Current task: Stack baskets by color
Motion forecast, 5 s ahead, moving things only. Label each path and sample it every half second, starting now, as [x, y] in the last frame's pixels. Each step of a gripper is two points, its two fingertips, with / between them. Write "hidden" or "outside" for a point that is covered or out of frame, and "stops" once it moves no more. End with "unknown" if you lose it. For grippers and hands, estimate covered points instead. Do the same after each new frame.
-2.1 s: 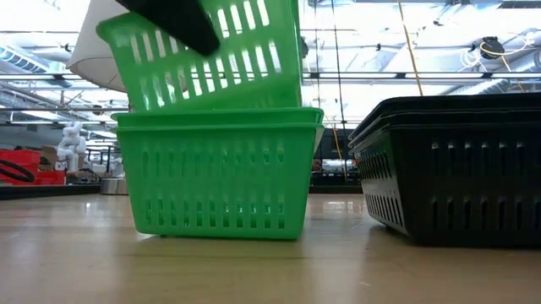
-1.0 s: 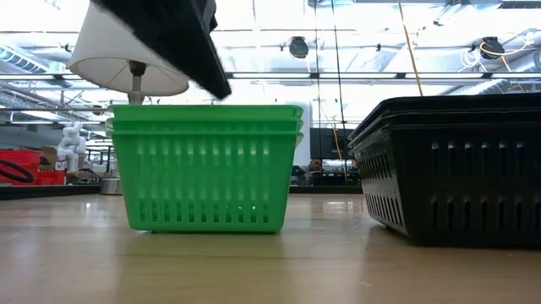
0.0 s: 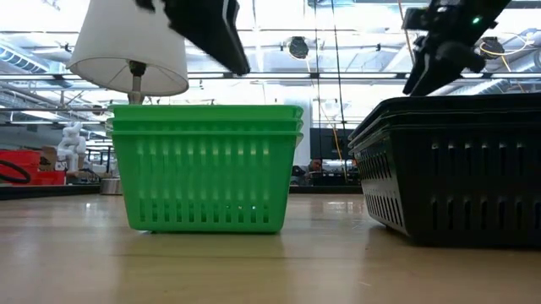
clear plastic bag: hidden hidden hidden hidden hidden hidden [407, 110] [453, 67] [492, 19] hidden hidden
robot's left gripper: [248, 73]/[244, 75] [251, 113]/[249, 118] [257, 110]/[255, 115] [264, 106]/[261, 110] [272, 101]/[270, 103] [272, 102]/[270, 104] [277, 94]/[275, 95] [284, 80]/[281, 79] [283, 79]/[281, 78] [286, 77]/[284, 75] [290, 73]/[289, 71]
robot's right gripper: [408, 101]/[403, 94] [359, 123]/[356, 115] [360, 146]/[353, 141] [368, 155]/[361, 152] [370, 172]/[363, 169] [374, 173]/[373, 172] [379, 115]/[379, 115] [399, 57]/[399, 57] [453, 16]/[453, 16] outside outside

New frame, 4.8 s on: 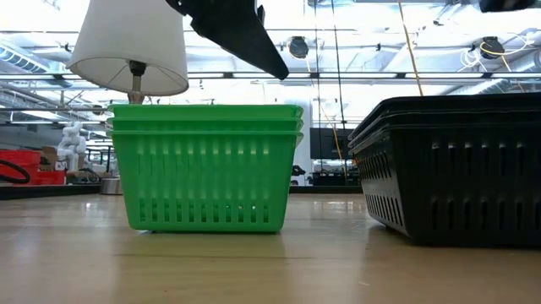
robot's left gripper: [286, 76]/[285, 74] [294, 68]/[293, 65] [295, 67]/[294, 64] [295, 67]/[294, 64] [294, 68]/[293, 65] [296, 71]/[295, 69] [295, 75]/[294, 74] [295, 75]/[294, 74] [302, 65]/[301, 62] stops
robot's right gripper: outside outside outside outside outside [535, 76]/[513, 82] outside/[522, 119] outside [515, 103]/[510, 106] [527, 96]/[519, 102] [516, 152]/[509, 155]

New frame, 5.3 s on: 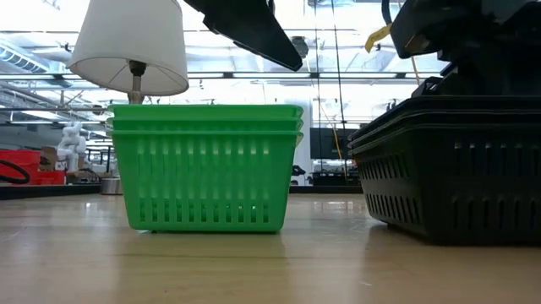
robot's left gripper: [300, 67]/[299, 64] [279, 24]/[278, 18] outside [163, 35]/[160, 29] [159, 59]/[159, 59] [155, 69]/[155, 68] [155, 82]/[154, 81] [156, 70]/[156, 70] [157, 68]/[156, 67] [154, 62]/[153, 61] [138, 61]/[137, 61]
robot's right gripper: [501, 156]/[495, 158] [461, 93]/[456, 96] [394, 39]/[391, 40] [407, 84]/[404, 84] [422, 111]/[419, 111] [427, 106]/[425, 106] [429, 83]/[426, 83] [438, 71]/[437, 71] [423, 83]/[423, 83] stops

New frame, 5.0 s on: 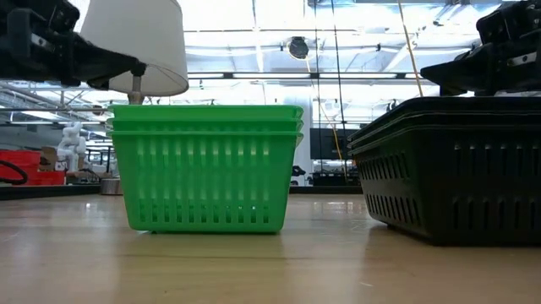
robot's left gripper: [138, 61]/[137, 61] [123, 52]/[123, 52] [123, 66]/[123, 66] [131, 77]/[131, 77] stops

